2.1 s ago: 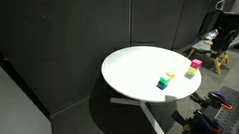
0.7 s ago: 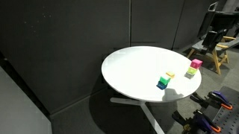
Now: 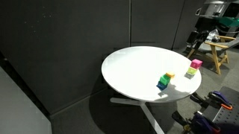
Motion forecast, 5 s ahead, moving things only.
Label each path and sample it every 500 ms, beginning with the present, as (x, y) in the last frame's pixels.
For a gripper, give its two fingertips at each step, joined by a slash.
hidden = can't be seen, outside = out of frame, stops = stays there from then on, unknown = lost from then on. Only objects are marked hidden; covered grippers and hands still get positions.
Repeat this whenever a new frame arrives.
gripper: (196, 50)/(188, 52) (189, 51)/(181, 53) (188, 53)/(179, 55) (191, 54)/(182, 55) (194, 52)/(184, 53) (198, 53)/(189, 54) (203, 54)/(194, 56) (206, 55)/(197, 57) (206, 56)/(197, 57) (206, 56)/(196, 57) (204, 57)/(195, 59)

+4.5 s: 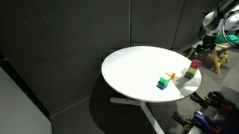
pink cube: (196, 64) (196, 64) (196, 64) (196, 64) (196, 64) (196, 63) (196, 61) (192, 60) (188, 62) (186, 64) (185, 66)
gripper: (206, 56)/(196, 57) (204, 57)/(195, 59) (202, 58)/(193, 60) (201, 60)/(193, 62) (200, 62)/(193, 64) (198, 63)/(193, 64) (197, 60)/(192, 61) (193, 58)/(189, 60) (189, 61)/(185, 62) (187, 64)/(184, 65) (187, 65)/(183, 67)

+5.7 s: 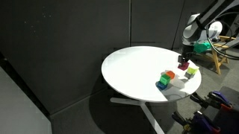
pink cube: (183, 66) (180, 65) (178, 65) (178, 65) (178, 65) (176, 65) (173, 65) (171, 65) (169, 65) (168, 65) (167, 66)
gripper: (185, 65)/(181, 67) (181, 64)/(177, 66) (180, 64)/(175, 65) (180, 64)/(175, 65) (180, 64)/(175, 66) (178, 64)/(173, 65) (175, 64)/(170, 66) (173, 64)/(168, 65) (171, 64)/(166, 65) (170, 64)/(165, 66) (169, 65)/(164, 66)

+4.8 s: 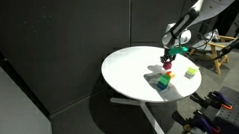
pink cube: (167, 66) (167, 66) (167, 67) (167, 67) (167, 67) (167, 68) (167, 68) (167, 68) (167, 69) (166, 69) (165, 71)

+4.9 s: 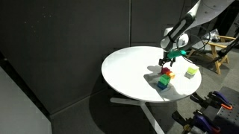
gripper: (171, 67)/(162, 69) (171, 67)/(163, 69) (172, 65)/(163, 68) (175, 63)/(166, 65) (179, 59)/(170, 61) (185, 58)/(177, 60) (193, 59)/(185, 62) (198, 61)/(190, 64) (200, 62)/(191, 64) stops

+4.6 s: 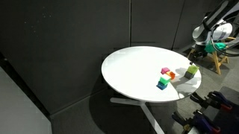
lime green cube: (193, 70) (193, 70) (193, 70) (193, 70) (193, 70) (193, 70) (193, 70) (193, 69) (193, 67) stops
gripper: (200, 62)/(191, 65) (200, 62)/(191, 65) (199, 64)/(191, 66) (199, 65)/(191, 67) (198, 66)/(191, 69) (197, 66)/(189, 68) (195, 68)/(190, 70) (194, 68)/(190, 69) (194, 66)/(190, 67) (194, 63)/(190, 65) (194, 62)/(190, 64)

